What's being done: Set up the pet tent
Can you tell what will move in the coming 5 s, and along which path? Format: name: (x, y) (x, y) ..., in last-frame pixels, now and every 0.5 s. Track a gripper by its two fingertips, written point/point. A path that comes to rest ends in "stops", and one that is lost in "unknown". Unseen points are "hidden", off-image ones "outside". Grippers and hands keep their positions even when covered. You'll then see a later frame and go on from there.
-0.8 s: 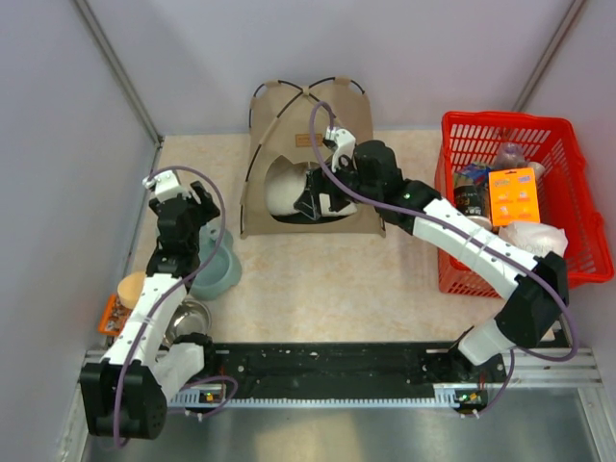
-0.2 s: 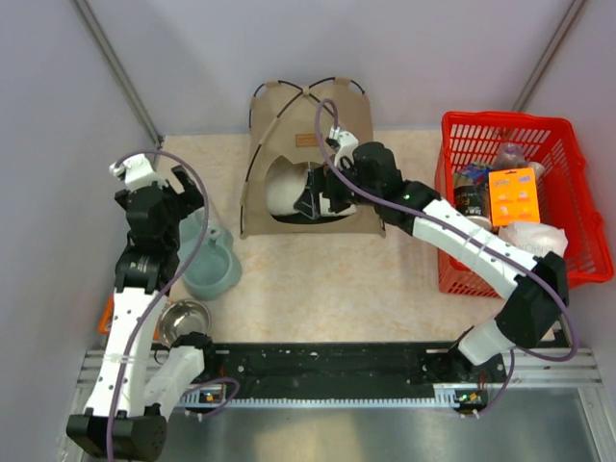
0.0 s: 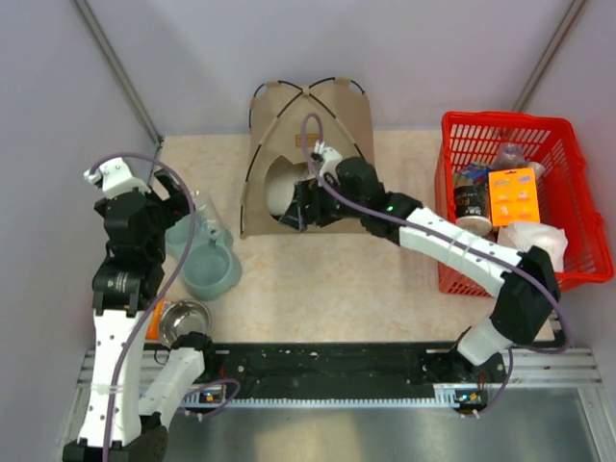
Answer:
stainless steel pet bowl: (185, 323) (185, 323) (183, 325) (188, 322) (222, 309) (245, 265) (238, 273) (227, 275) (195, 279) (169, 256) (167, 232)
robot's left gripper: (141, 207)/(178, 187) (109, 252)/(148, 226) (112, 274)/(151, 250) (107, 281)/(147, 255) (112, 279)/(151, 254) (197, 275)/(224, 265) (205, 276)/(221, 270) (207, 274)/(207, 274) (167, 284)/(168, 284) (140, 256)/(140, 255) (137, 237)/(137, 237)
robot's right gripper: (280, 222)/(302, 214) (212, 312)/(232, 304) (185, 317)/(200, 313) (203, 314)/(204, 314) (240, 301)/(240, 301) (265, 251)/(265, 251) (257, 259)/(257, 259) (245, 261)/(265, 252) (262, 238)/(288, 231) (290, 228)/(316, 223) (310, 216)/(336, 213)

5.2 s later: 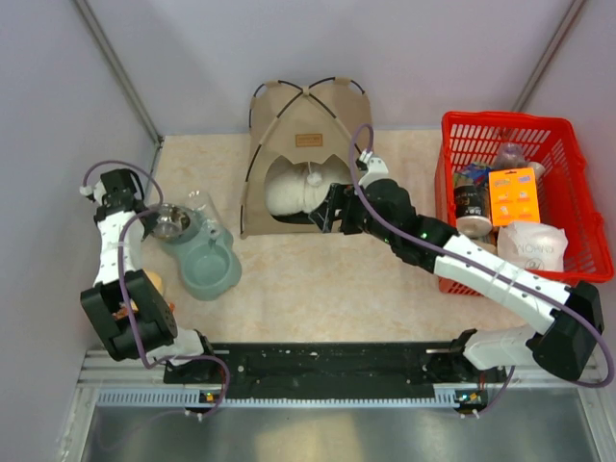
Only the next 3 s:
robot's left gripper: (148, 230)/(149, 230) (160, 230)/(162, 229) (148, 242)/(168, 221) (138, 239)/(165, 211) (177, 241)/(206, 220) (170, 243)/(207, 237) unknown
robot's right gripper: (312, 214)/(338, 212) (313, 215)/(339, 213) (314, 216)/(340, 215) (363, 211)/(396, 212) (415, 191)/(454, 194) (426, 199)/(464, 202) unknown

